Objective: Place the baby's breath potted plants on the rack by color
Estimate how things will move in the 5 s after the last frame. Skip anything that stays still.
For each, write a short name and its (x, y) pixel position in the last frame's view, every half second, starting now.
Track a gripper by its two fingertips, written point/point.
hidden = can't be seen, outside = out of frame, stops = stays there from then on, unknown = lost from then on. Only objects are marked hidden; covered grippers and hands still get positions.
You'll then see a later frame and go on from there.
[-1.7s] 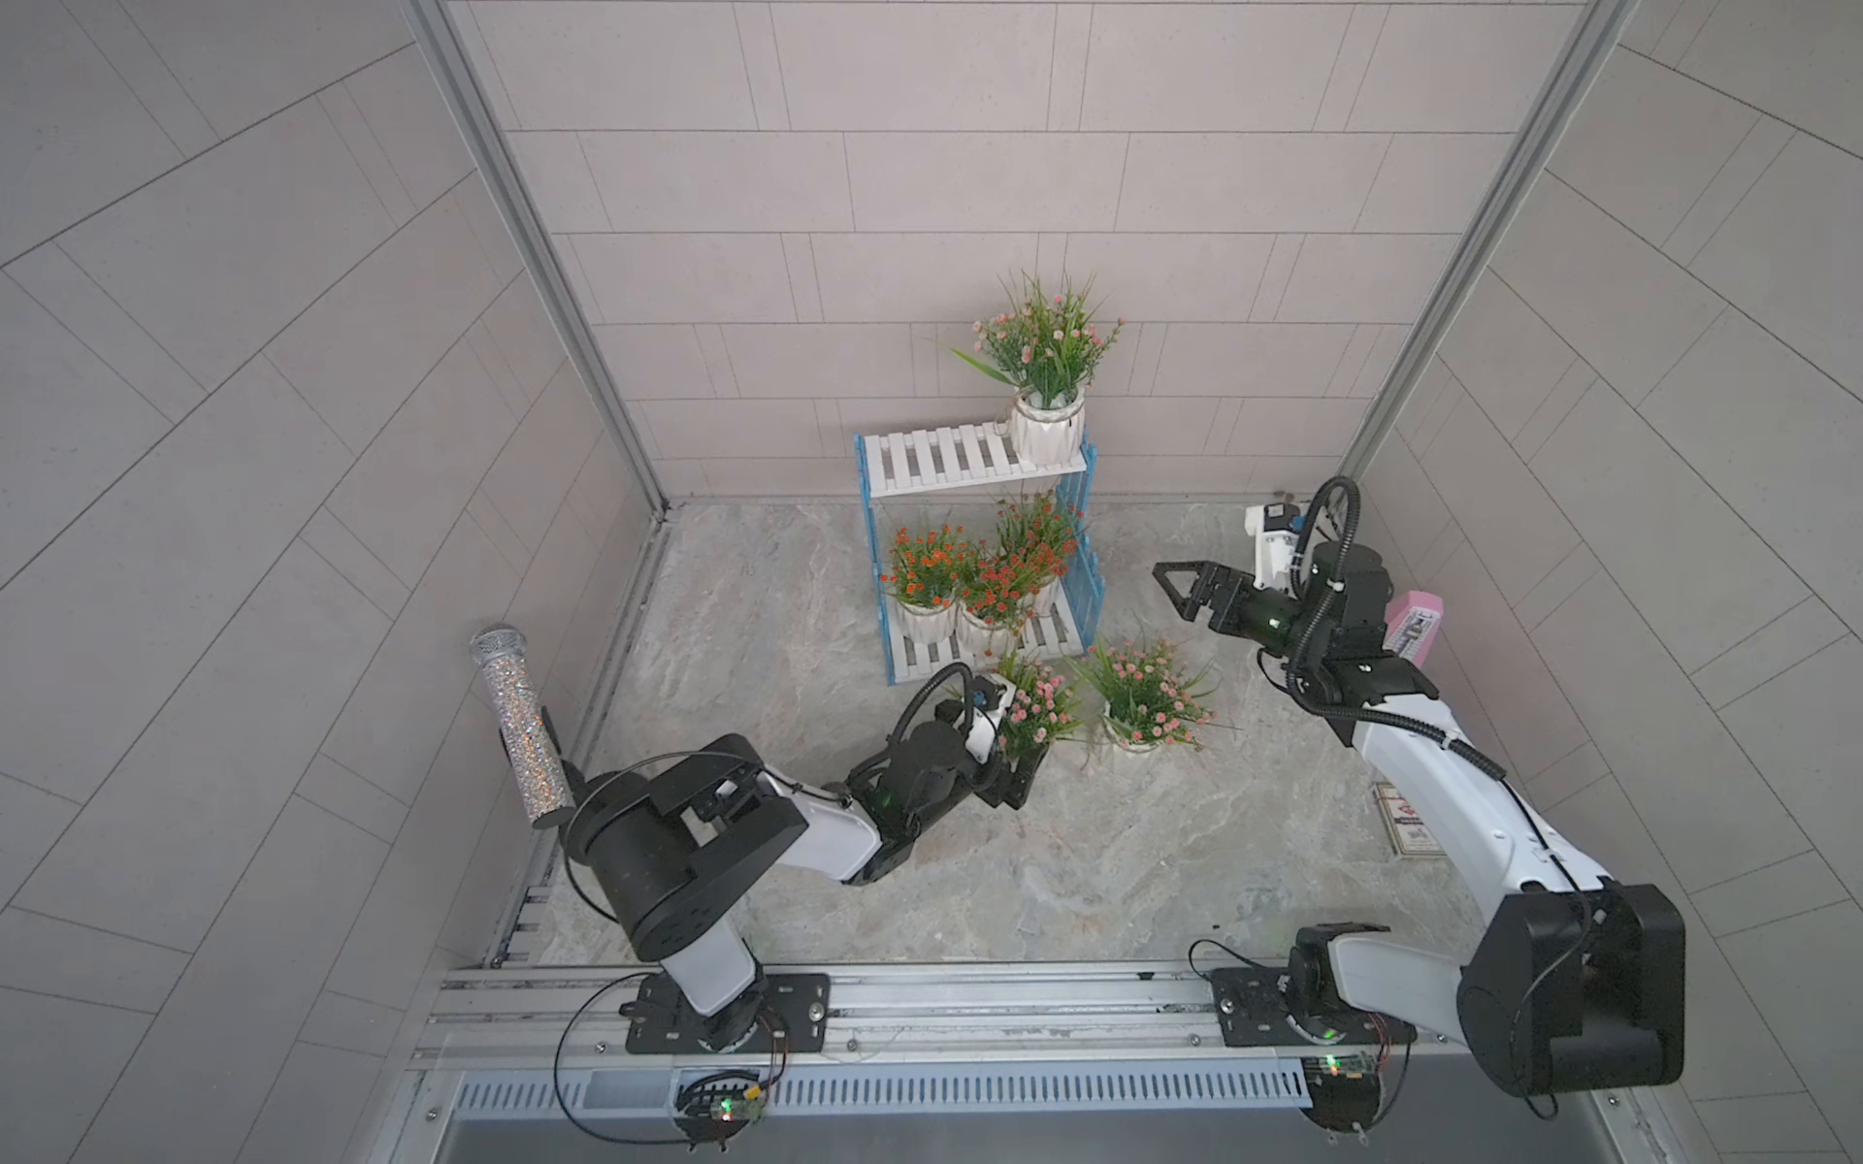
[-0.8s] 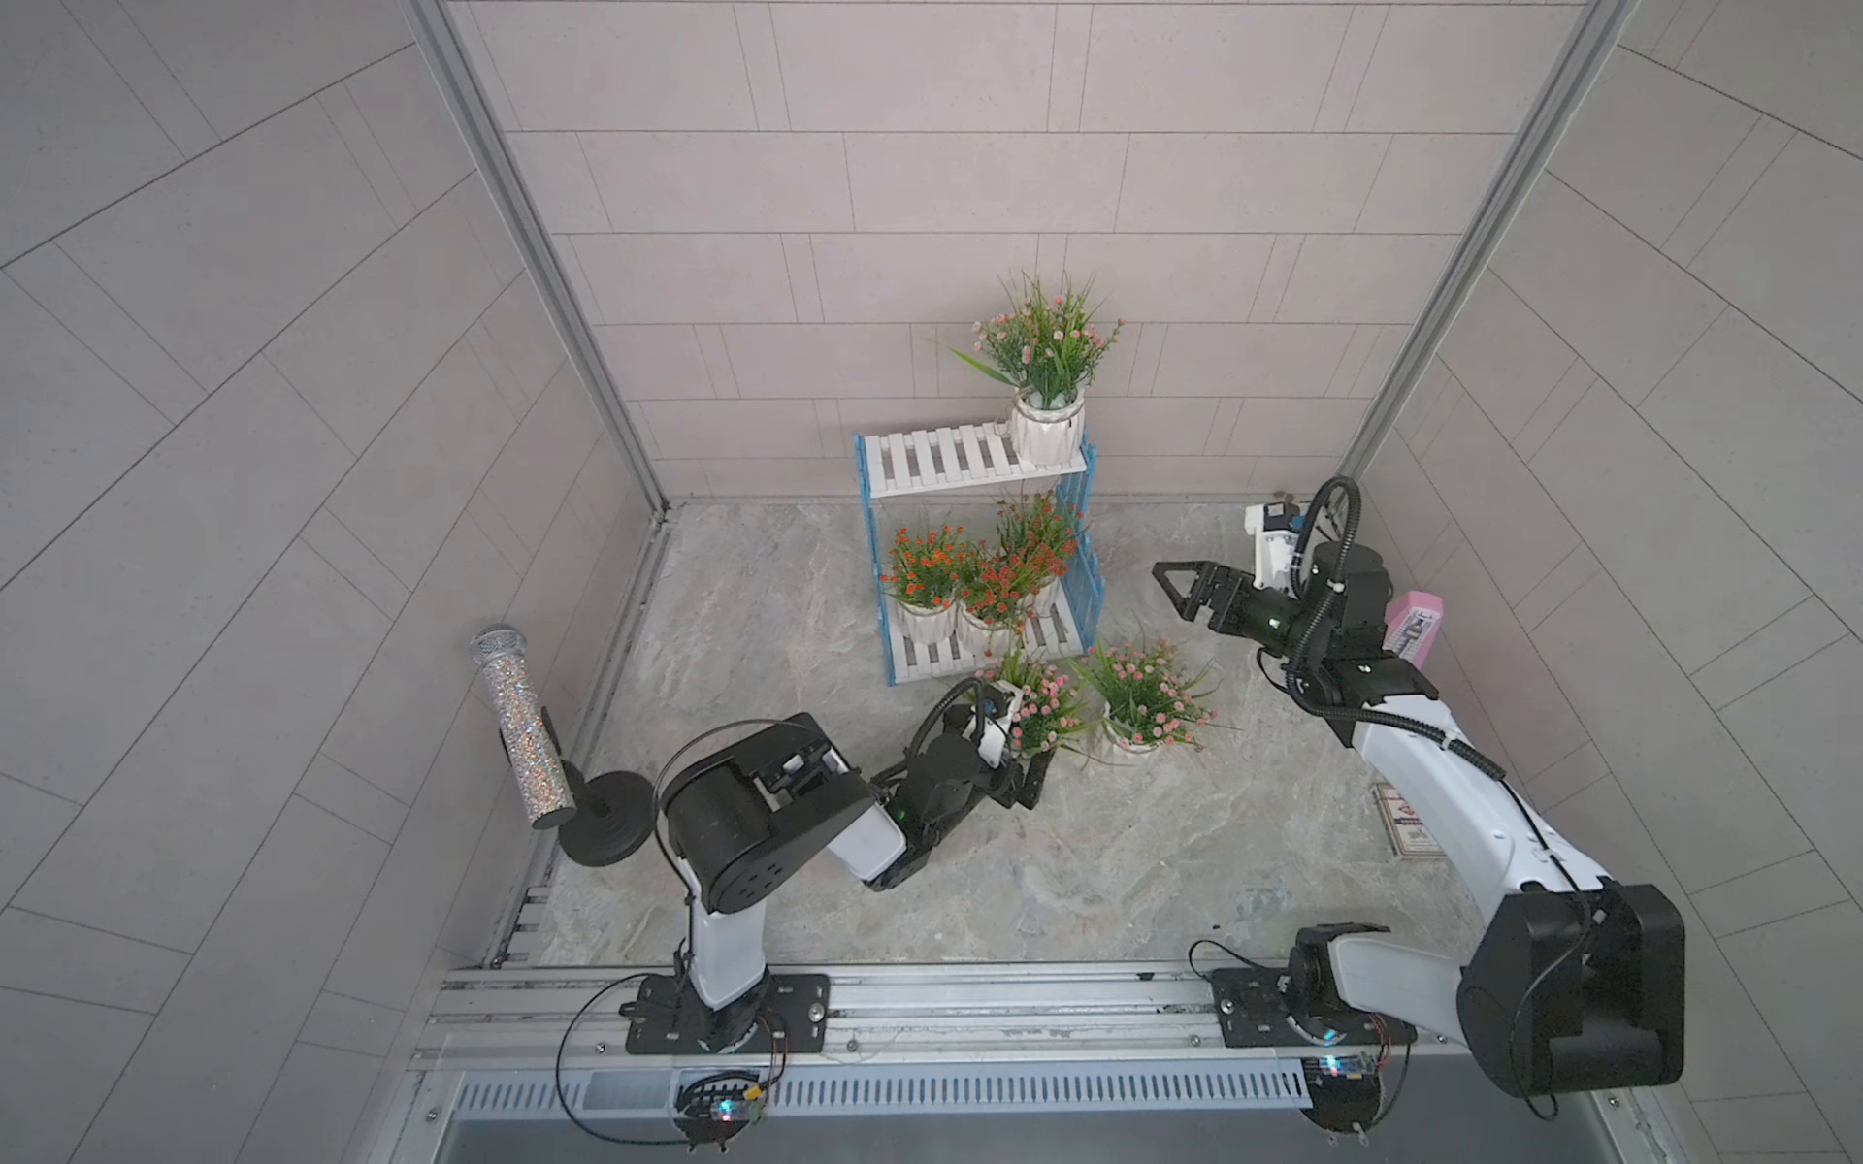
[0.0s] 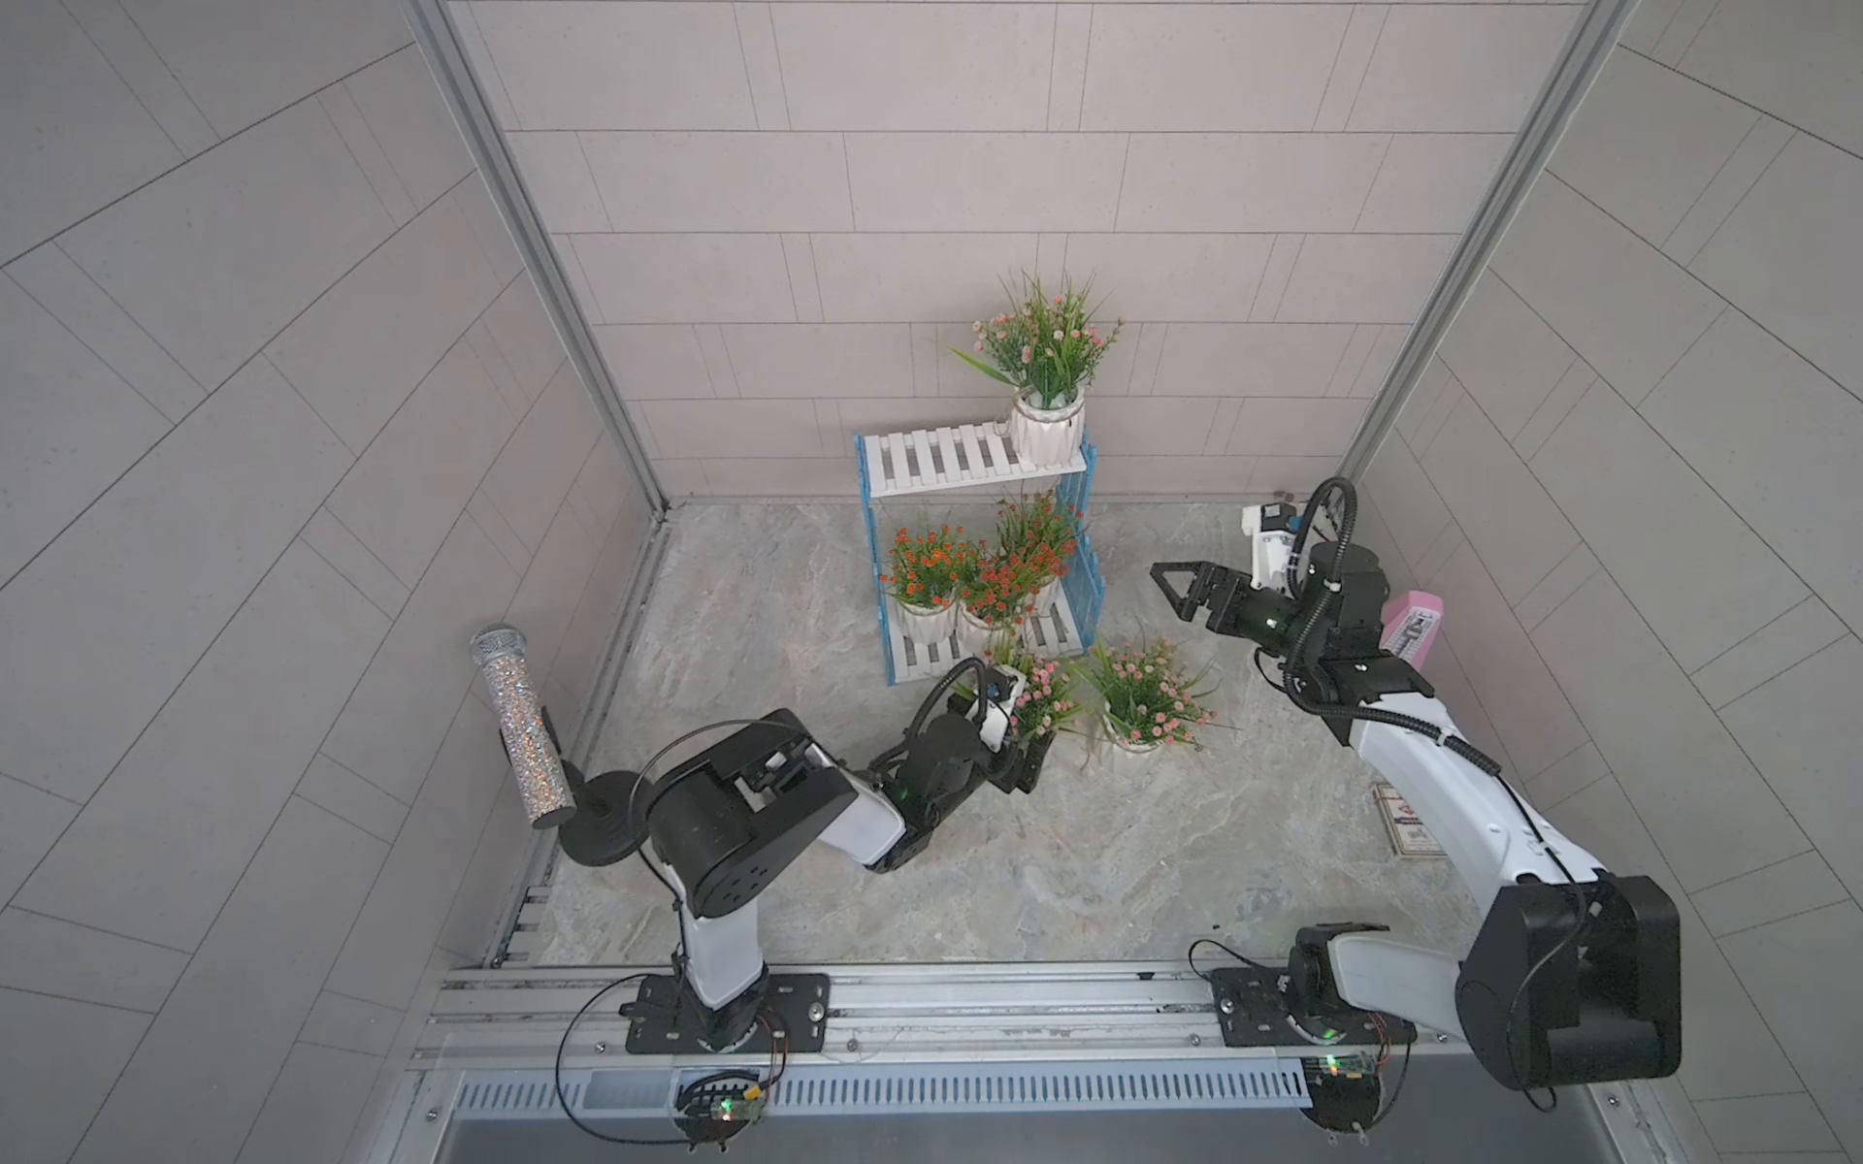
pink flower plant in white pot: (1028, 698) (1011, 616) (968, 512) (948, 447) (961, 416) (974, 403) stops
left gripper: (1010, 704)/(1054, 733) (984, 620)/(1026, 640) (945, 517)/(987, 527) (933, 451)/(978, 460) (944, 419)/(990, 428) (959, 409)/(1004, 417) (964, 404)/(1010, 413) (968, 400)/(1014, 409) (962, 394)/(1013, 403) (937, 398)/(996, 408) (898, 435)/(962, 444)

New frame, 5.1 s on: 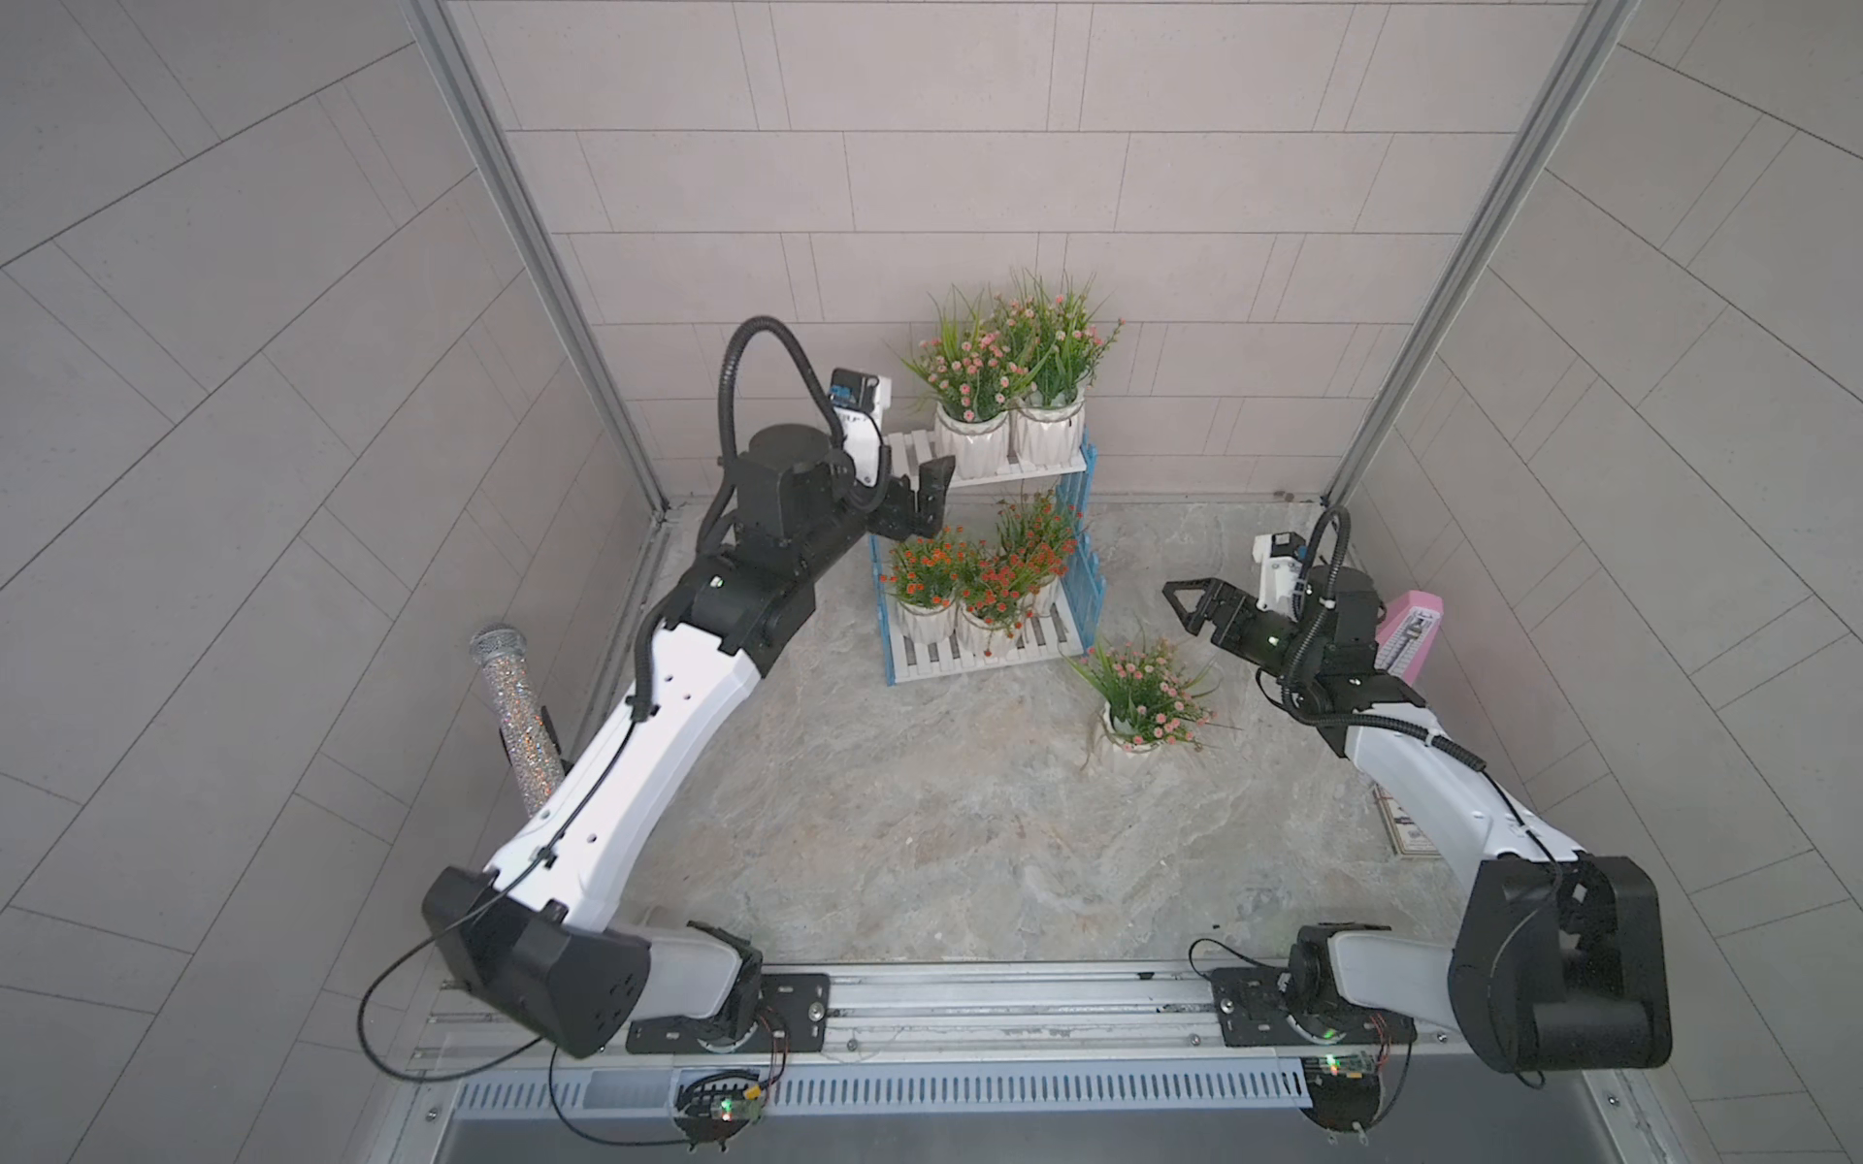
pink flower plant in white pot: (1141, 701) (1141, 701) (1127, 713) (1117, 718) (1104, 721) (1077, 728) (1062, 735) (1056, 736) (1050, 736) (1050, 729) (1046, 656)
left gripper: (888, 448)/(952, 457) (975, 652)/(1032, 680) (1009, 721)/(1062, 757) (1025, 734)/(1075, 775) (1036, 743)/(1084, 788) (1037, 743)/(1086, 787) (1038, 744)/(1084, 786) (1046, 745)/(1087, 780) (1038, 745)/(1077, 780) (1034, 739)/(1074, 770) (1028, 673)/(1069, 697)
right gripper: (1161, 591)/(1170, 582) (1166, 647)/(1177, 635) (1153, 702)/(1158, 669) (1140, 720)/(1146, 680) (1127, 728)/(1133, 687) (1102, 737)/(1106, 698) (1088, 739)/(1093, 703) (1088, 733)/(1094, 703) (1100, 715)/(1108, 699) (1137, 710)/(1144, 698) (1170, 710)/(1175, 698)

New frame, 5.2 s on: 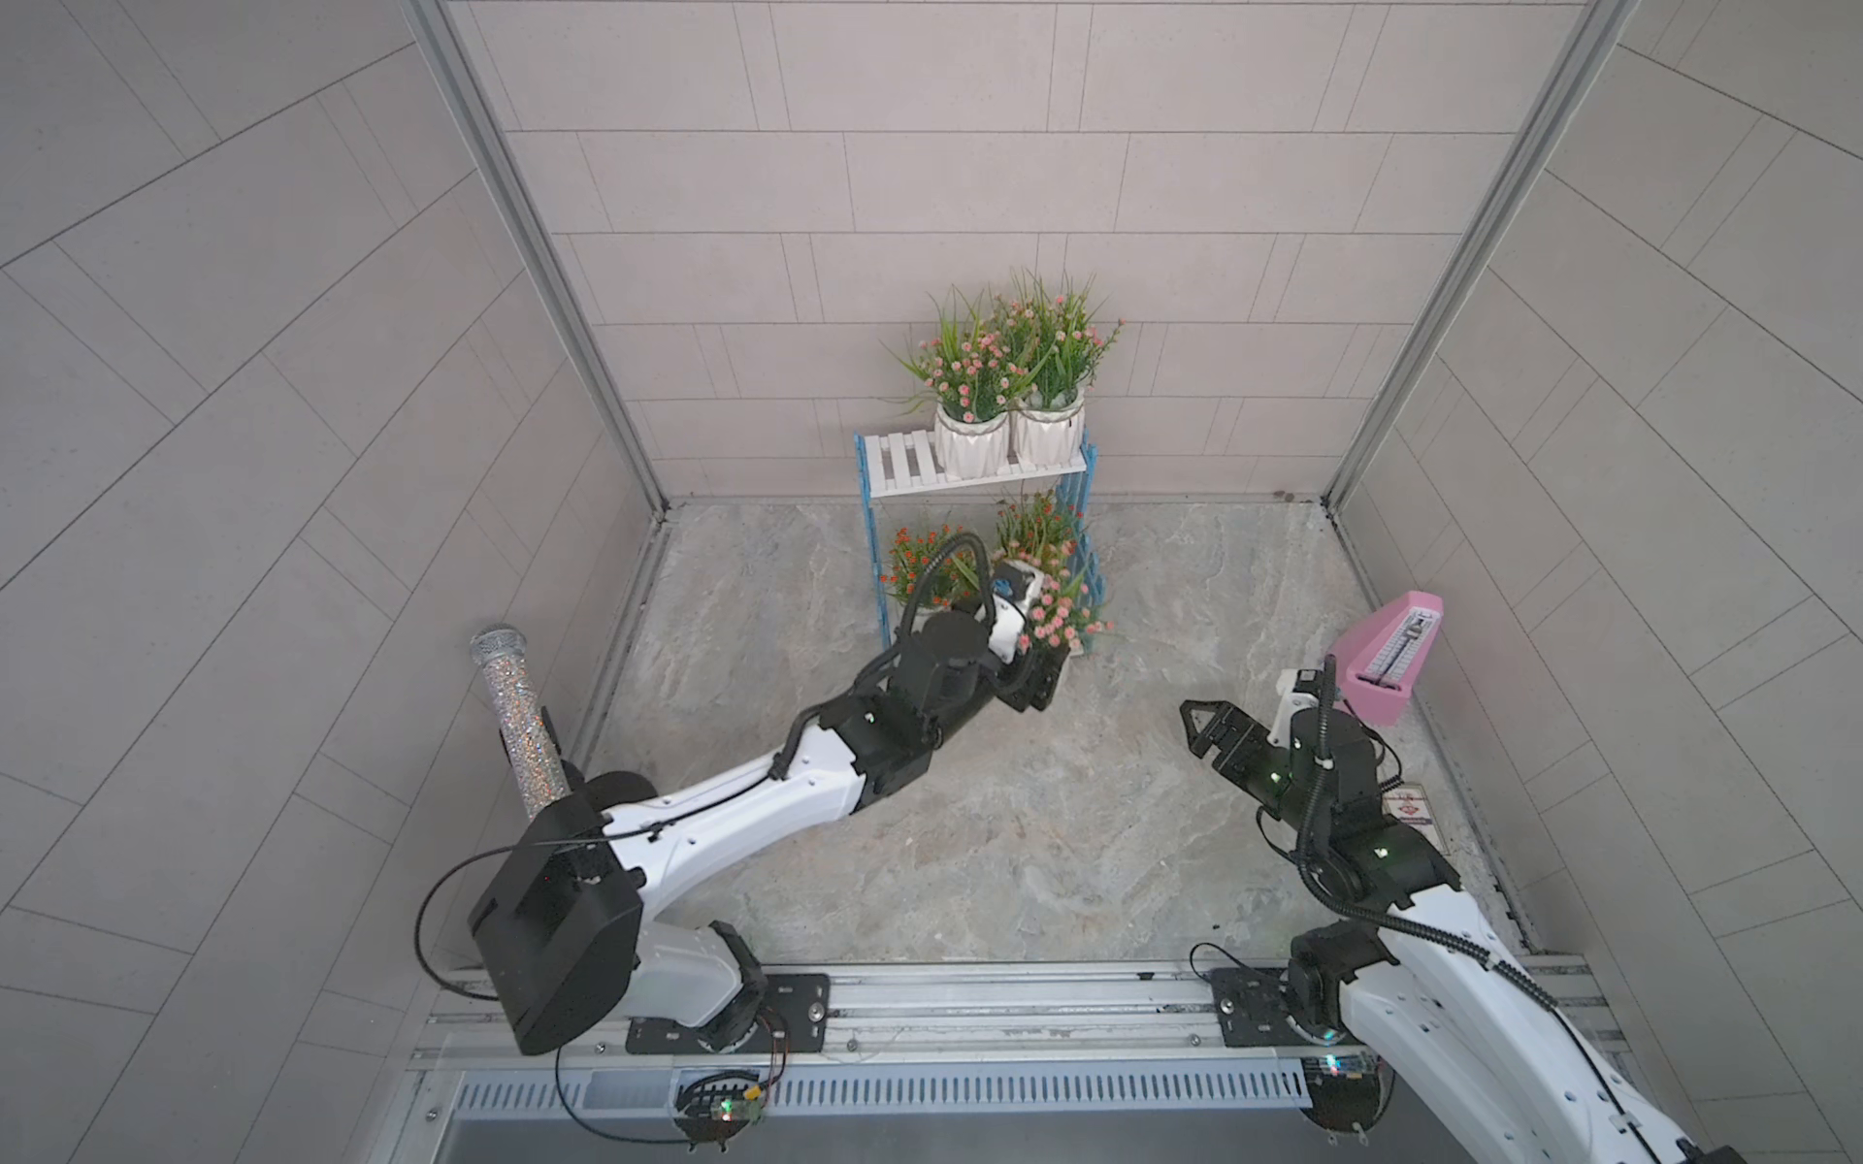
pink flower plant in white pot: (1042, 611) (923, 439) (892, 405) stops
left gripper: (1025, 631)/(1065, 652) (911, 434)/(958, 439) (877, 399)/(923, 404) (869, 389)/(915, 392) (876, 388)/(923, 391) (888, 392)/(935, 396) (895, 397)/(943, 403) (894, 400)/(946, 406) (886, 414)/(944, 421) (877, 435)/(937, 443) (824, 497)/(872, 502)

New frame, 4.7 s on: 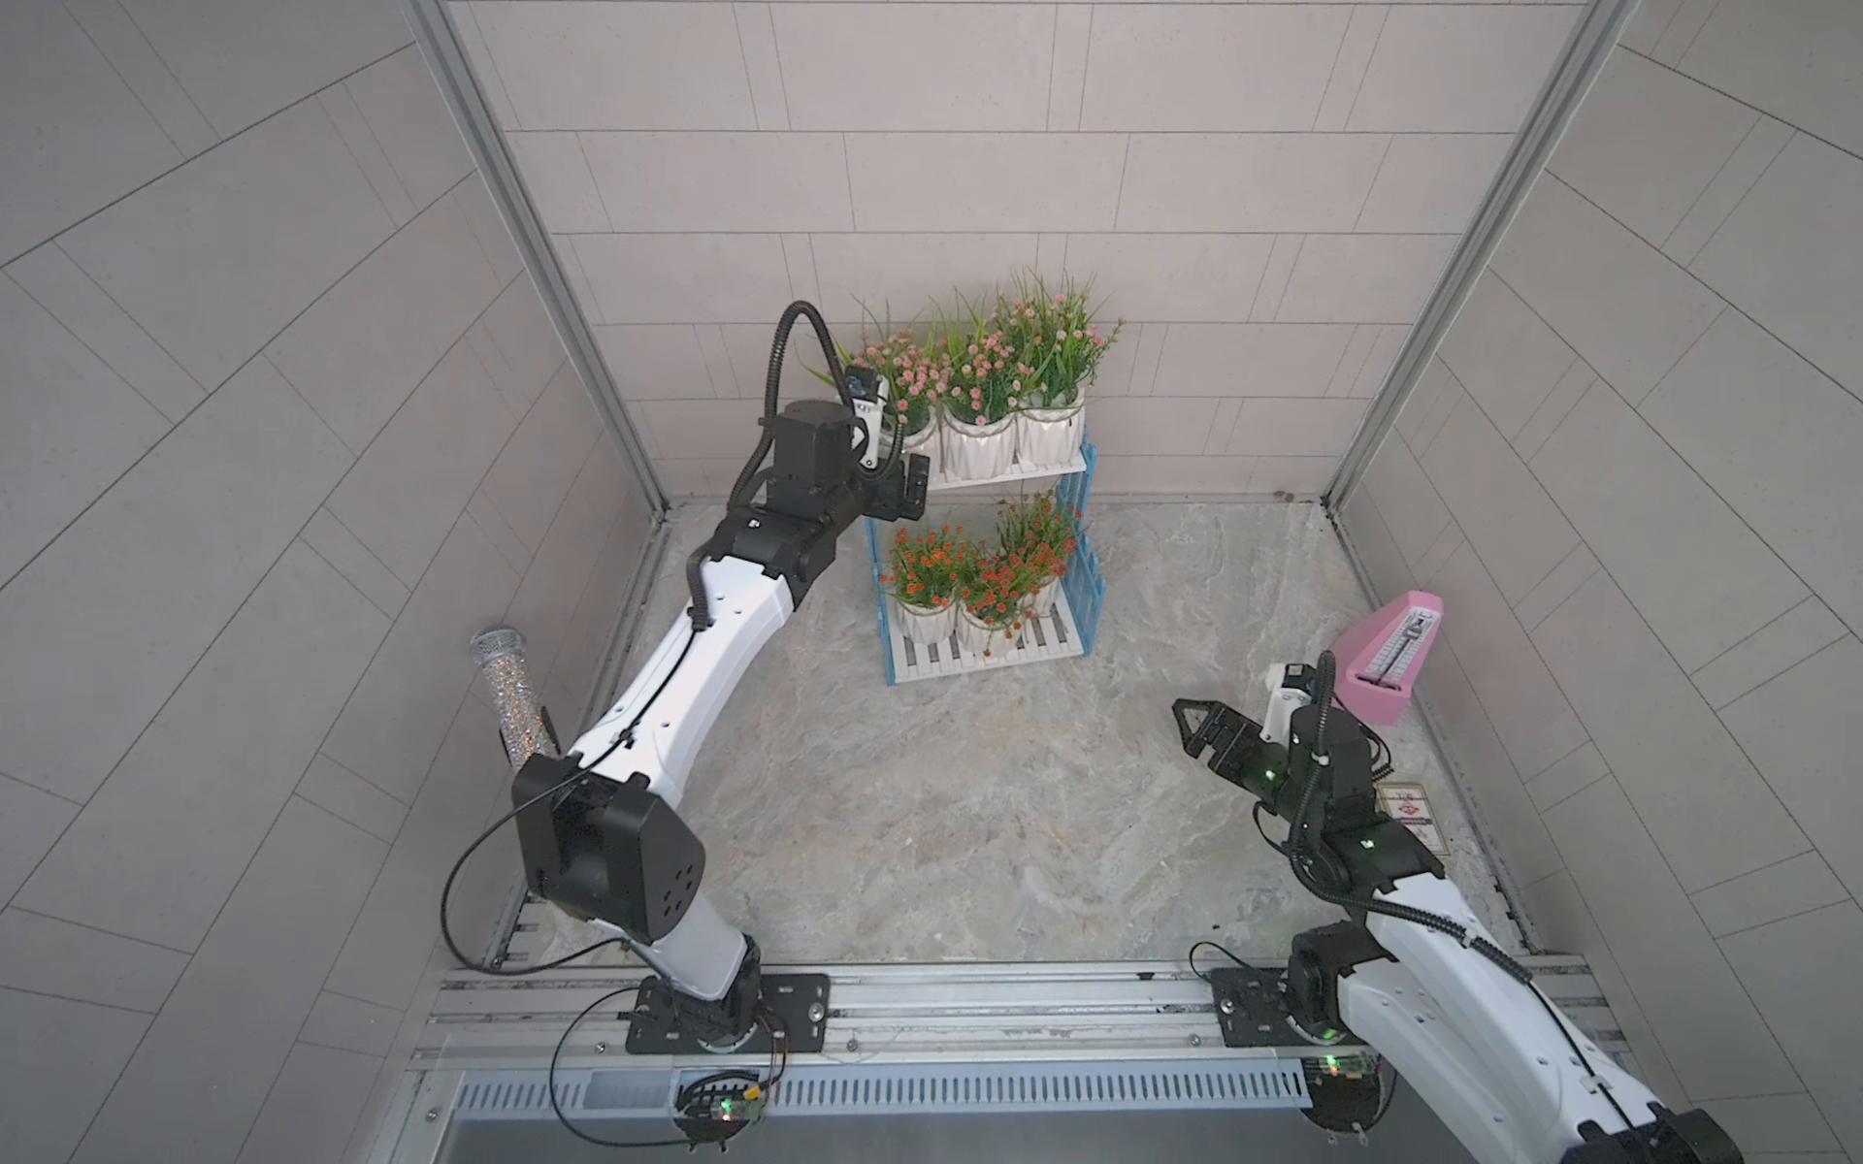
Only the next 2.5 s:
left gripper: (870, 448)/(929, 454) (793, 529)/(835, 533) (774, 625)/(805, 628) (782, 656)/(811, 657) stops
right gripper: (1173, 707)/(1179, 698) (1142, 666)/(1154, 653) (1180, 645)/(1191, 633) (1195, 671)/(1202, 661) stops

